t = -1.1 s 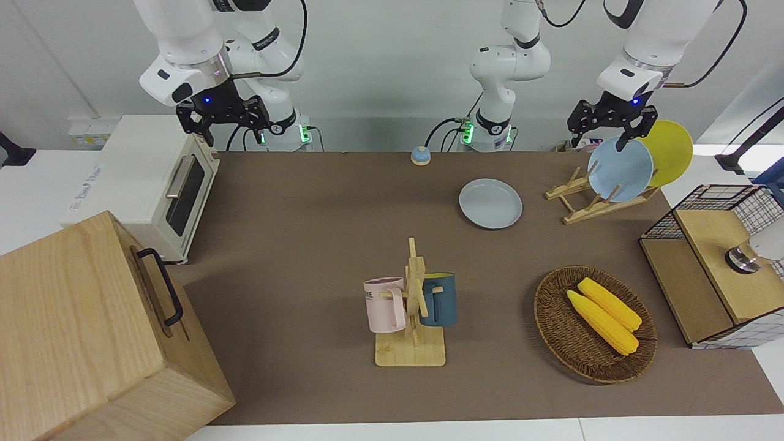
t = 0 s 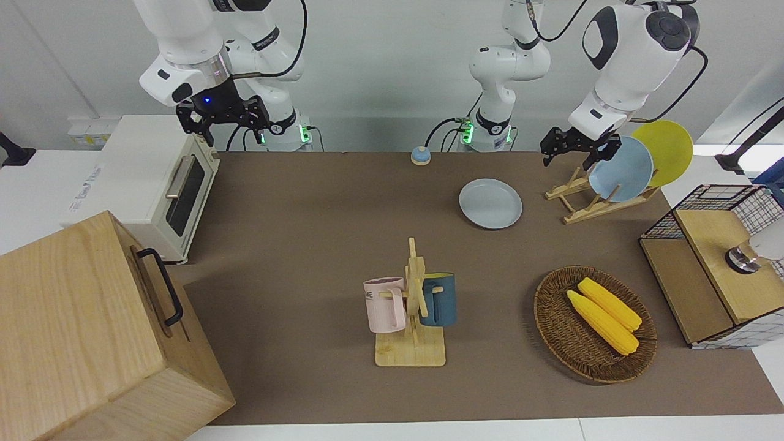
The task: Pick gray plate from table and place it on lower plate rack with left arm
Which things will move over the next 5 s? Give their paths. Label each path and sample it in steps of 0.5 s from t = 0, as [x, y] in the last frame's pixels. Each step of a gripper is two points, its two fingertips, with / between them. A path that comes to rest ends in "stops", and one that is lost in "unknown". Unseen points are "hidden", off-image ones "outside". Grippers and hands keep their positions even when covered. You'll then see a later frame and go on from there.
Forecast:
gray plate: [490, 203] [490, 203] [490, 203] [490, 203] [490, 203] [490, 203] [490, 203] [493, 201] [498, 196] [505, 190] [521, 180]
right gripper: [545, 164]/[587, 169] [533, 187]/[571, 191] [519, 200]/[553, 202] [509, 202]/[541, 205] [507, 201]/[538, 203] [505, 204]/[535, 206] [512, 205]/[525, 206] [520, 202]/[523, 202] [527, 195]/[530, 196] [536, 188]/[539, 189] [554, 176]/[556, 177]

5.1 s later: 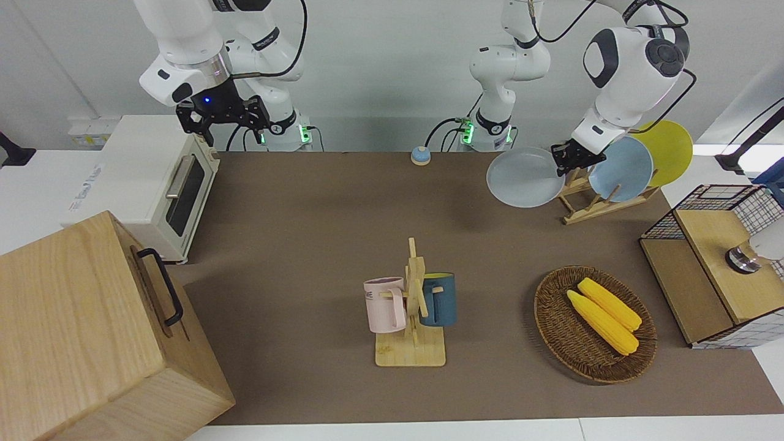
gray plate: [526, 178] [546, 174] [570, 170] [585, 171] [588, 175] [588, 178] [584, 181] stops
right gripper: [559, 173]/[561, 174] [580, 166]/[582, 167] [599, 156]/[603, 157] [605, 153]/[609, 154] [600, 156]/[604, 157] [597, 159]/[600, 160] [591, 163]/[595, 164] [585, 165]/[593, 167] [578, 164]/[595, 167] [572, 163]/[597, 168] [557, 163]/[591, 168]

